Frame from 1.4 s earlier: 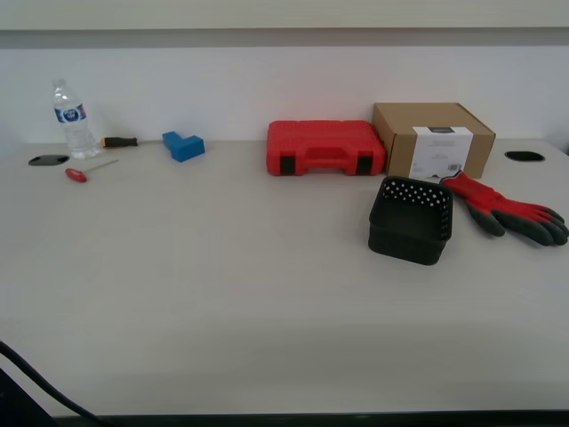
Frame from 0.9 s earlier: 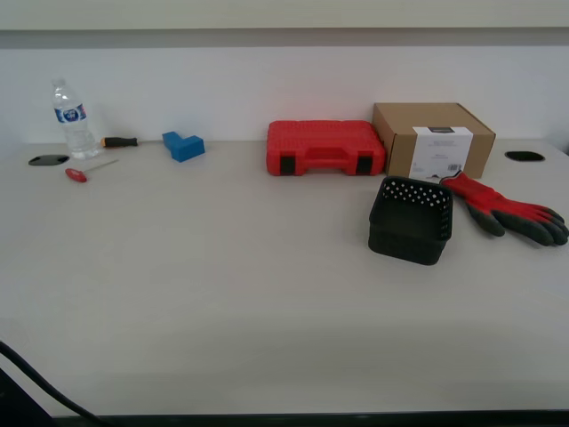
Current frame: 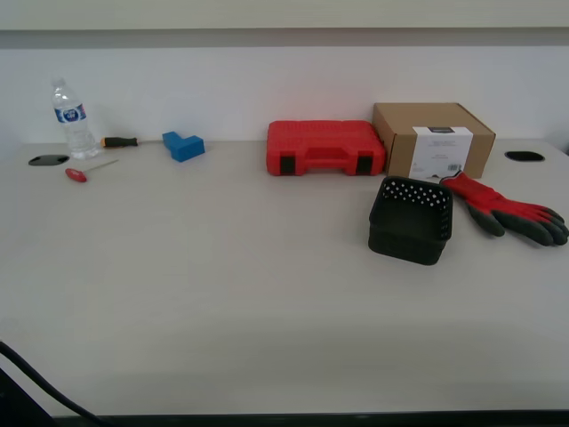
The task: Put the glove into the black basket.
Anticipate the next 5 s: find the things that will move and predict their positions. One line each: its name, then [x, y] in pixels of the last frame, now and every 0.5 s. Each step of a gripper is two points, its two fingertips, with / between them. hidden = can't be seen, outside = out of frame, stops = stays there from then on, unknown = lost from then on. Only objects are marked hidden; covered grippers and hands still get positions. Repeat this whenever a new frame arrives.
red and grey work glove: [507, 212] [507, 212] [507, 212] [507, 212] [507, 212] [505, 211] [496, 203] [489, 162] [449, 173] [435, 197] [432, 210]
black robot gripper: outside outside outside [540, 160]/[555, 161] [491, 190]/[508, 193] [479, 199]/[503, 204] [480, 189]/[490, 192] [473, 145]/[480, 147] [431, 158]/[437, 159] [415, 184]/[421, 186] [407, 191]/[420, 194]

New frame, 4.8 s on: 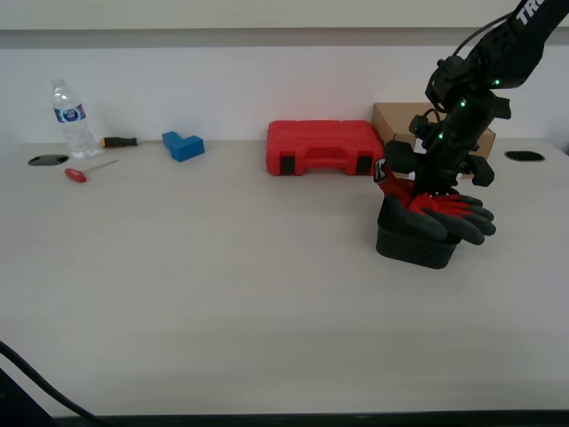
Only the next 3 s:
black robot gripper: [413, 199]/[419, 201] [398, 178]/[421, 182] outside outside outside outside outside

